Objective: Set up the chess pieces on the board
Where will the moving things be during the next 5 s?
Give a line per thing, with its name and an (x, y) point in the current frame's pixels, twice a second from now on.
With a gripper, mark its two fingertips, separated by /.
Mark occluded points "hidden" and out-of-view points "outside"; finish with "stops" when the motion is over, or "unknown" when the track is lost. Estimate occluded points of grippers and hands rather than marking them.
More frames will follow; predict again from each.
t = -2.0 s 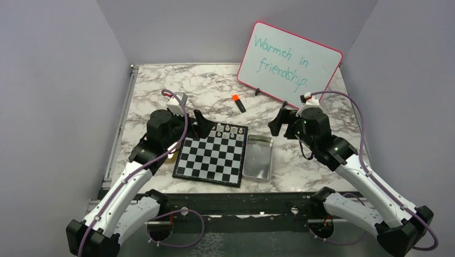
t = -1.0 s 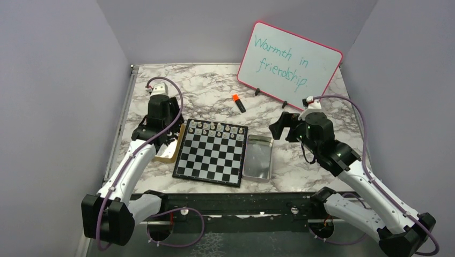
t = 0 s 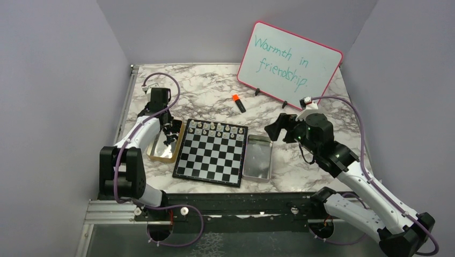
black chess knight: (168, 133) (168, 133) (168, 133) (168, 133) hidden hidden hidden hidden hidden hidden (226, 177)
robot's left gripper: (161, 119)/(164, 118) (164, 124)/(167, 123) (165, 126)/(167, 125) (166, 128)/(167, 127) (165, 119)/(165, 119) (187, 121)/(187, 121) (208, 146)/(208, 146) (217, 163)/(217, 163) (226, 173)/(226, 173) stops
robot's right gripper: (266, 127)/(285, 126) (265, 127)/(284, 126) (265, 127)/(284, 126) (265, 126)/(284, 126) (266, 126)/(284, 125) (270, 129)/(290, 128) (275, 130)/(295, 130) (277, 129)/(297, 129) (279, 128)/(300, 128) stops

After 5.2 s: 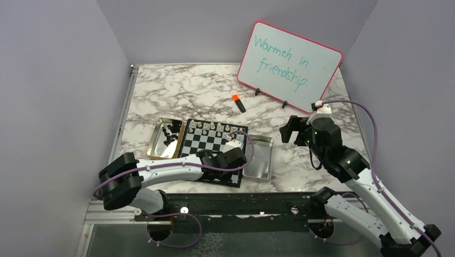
robot's left gripper: (227, 175)/(227, 176) (232, 167)/(236, 168) (217, 136)/(222, 137) (169, 114)/(173, 113) (159, 121)/(163, 119) (159, 121)/(162, 121) (160, 122)/(163, 121) (161, 125)/(164, 124) (161, 127)/(164, 126) (165, 126)/(166, 126) (180, 118)/(181, 118)
robot's right gripper: (282, 128)/(303, 129) (281, 128)/(302, 129) (276, 134)/(295, 134) (273, 135)/(292, 135) (273, 135)/(291, 135) (272, 135)/(291, 134) (272, 135)/(290, 135) (272, 135)/(290, 135) (272, 135)/(290, 135) (272, 135)/(290, 135) (275, 134)/(295, 134)

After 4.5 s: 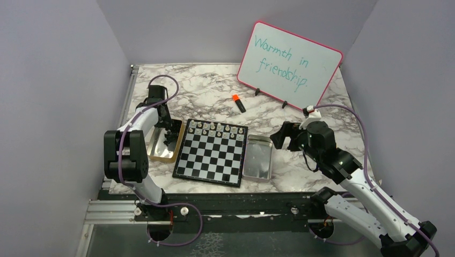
black chess rook: (168, 128) hidden hidden hidden hidden hidden hidden hidden (234, 179) stops
robot's left gripper: (165, 126)/(166, 125) (181, 118)/(182, 118) (211, 132)/(212, 133) (229, 155)/(230, 155) (236, 169)/(237, 170) (234, 174)/(235, 175) (235, 176)/(236, 176) (235, 177)/(236, 178) (234, 174)/(239, 178) (228, 140)/(234, 143) (179, 115)/(185, 115)
robot's right gripper: (272, 135)/(290, 135) (275, 134)/(295, 134) (286, 128)/(307, 129) (292, 124)/(314, 125) (294, 123)/(317, 125) (295, 123)/(318, 125) (295, 123)/(318, 125) (296, 123)/(318, 125) (295, 124)/(317, 126) (285, 132)/(306, 133) (278, 133)/(298, 133)

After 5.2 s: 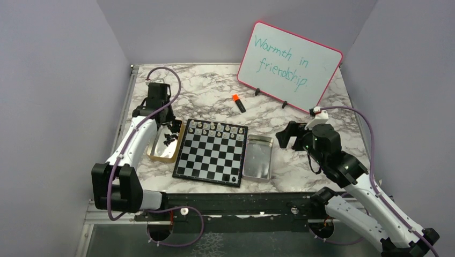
black chess bishop: (167, 142) (167, 142) (167, 142) (167, 142) (167, 142) (167, 142) (169, 130) (182, 122) (193, 125) (199, 127) (200, 126)
robot's left gripper: (165, 117)/(170, 116) (162, 129)/(166, 128) (162, 138)/(166, 137) (166, 137)/(169, 136) (166, 139)/(169, 138) (168, 139)/(168, 139) (167, 128)/(167, 128) (181, 117)/(181, 117) (194, 123)/(194, 123) stops
robot's right gripper: (278, 133)/(297, 133) (276, 133)/(295, 132) (273, 133)/(292, 132) (273, 133)/(292, 132) (272, 133)/(291, 132) (270, 133)/(289, 132) (260, 137)/(276, 135) (249, 125)/(259, 123) (216, 121)/(224, 119) (199, 127)/(204, 124) (200, 126)/(201, 126)

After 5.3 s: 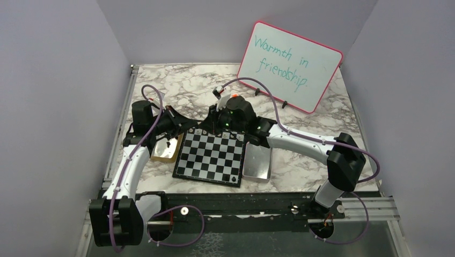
black chess bishop: (200, 126) (206, 130) hidden hidden hidden hidden (219, 176) stops
robot's left gripper: (197, 122)/(197, 122) (190, 125)/(200, 116) (176, 120)/(191, 114) (161, 121)/(179, 114) (146, 122)/(165, 112) (144, 122)/(163, 112) (144, 122)/(163, 112) (144, 124)/(163, 114) (150, 127)/(167, 119) (159, 124)/(167, 121) (164, 125)/(168, 124)
robot's right gripper: (200, 126)/(201, 125) (212, 133)/(213, 132) (218, 158)/(219, 157) (220, 167)/(221, 166) (220, 172)/(221, 172) (219, 174)/(220, 174) (219, 175)/(220, 174) (218, 176)/(221, 173) (216, 164)/(228, 155) (230, 157)/(249, 145) (232, 157)/(252, 145)

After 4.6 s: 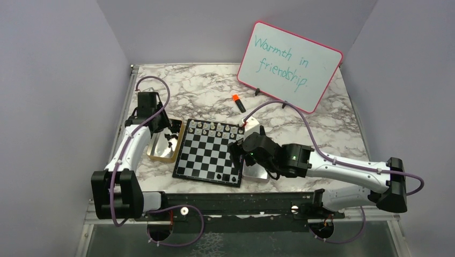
black chess piece: (170, 137) (170, 137) (170, 137) (170, 137) (172, 135) (176, 133) (179, 130) (193, 132) (204, 133) (206, 133) (213, 133)
robot's left gripper: (160, 125)/(167, 122) (164, 126)/(168, 125) (163, 133)/(168, 131) (165, 137)/(168, 136) (167, 138)/(168, 138) (167, 133)/(167, 133) (180, 127)/(180, 127) (200, 133)/(200, 133) (205, 135)/(206, 135) (207, 135)/(207, 135) (199, 133)/(211, 129)
robot's right gripper: (231, 156)/(250, 145) (232, 157)/(251, 145) (231, 156)/(251, 145) (232, 157)/(251, 145) (233, 157)/(252, 146) (230, 157)/(250, 146) (214, 148)/(231, 139) (211, 128)/(217, 126) (206, 128)/(211, 126) (207, 128)/(208, 127) (214, 130)/(215, 129)

